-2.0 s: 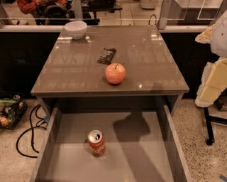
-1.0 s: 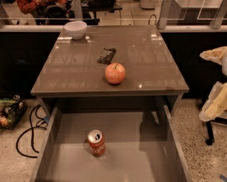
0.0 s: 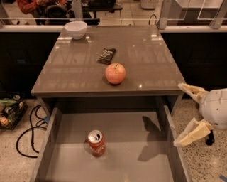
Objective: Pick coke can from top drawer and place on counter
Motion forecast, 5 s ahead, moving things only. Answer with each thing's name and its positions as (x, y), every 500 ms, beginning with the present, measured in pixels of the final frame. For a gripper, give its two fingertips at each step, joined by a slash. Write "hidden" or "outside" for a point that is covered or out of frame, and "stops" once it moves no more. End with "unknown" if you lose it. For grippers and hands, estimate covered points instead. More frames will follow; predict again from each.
white robot gripper with yellow fingers: (179, 86)/(175, 144) (174, 93)/(171, 150) (171, 93)/(168, 149) (155, 102)/(150, 154) (142, 110)/(135, 159) (130, 116)/(123, 163) (119, 120)/(112, 168) (115, 120)/(108, 171) (111, 118)/(104, 170) (107, 117)/(100, 168) (104, 120)/(97, 163)

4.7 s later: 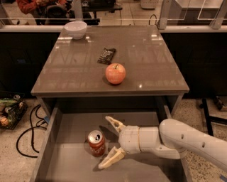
red coke can: (96, 143) (96, 143) (96, 143) (96, 142) (95, 142) (96, 140) (104, 130) (116, 114) (126, 89) (132, 64) (138, 39)
white robot gripper with yellow fingers: (106, 118)/(100, 167) (103, 121)/(96, 161) (100, 125)/(94, 154) (97, 129)/(92, 149) (95, 129)/(91, 149) (96, 126)/(91, 148) (106, 115)/(100, 138) (118, 97)/(110, 122) (128, 72)/(118, 95) (134, 49)/(124, 69) (140, 25)/(131, 43)

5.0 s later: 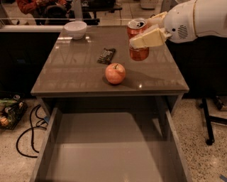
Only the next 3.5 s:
red coke can: (138, 39) (144, 37) (152, 35) (157, 35) (153, 41) (149, 45) (147, 46) (146, 47)
white robot gripper with yellow fingers: (140, 25)/(131, 43) (146, 24)/(137, 38) (152, 24)/(145, 35) (157, 26)/(151, 34) (153, 32)/(147, 40) (149, 37)/(143, 45) (148, 37)/(142, 46) (147, 38)/(141, 47)

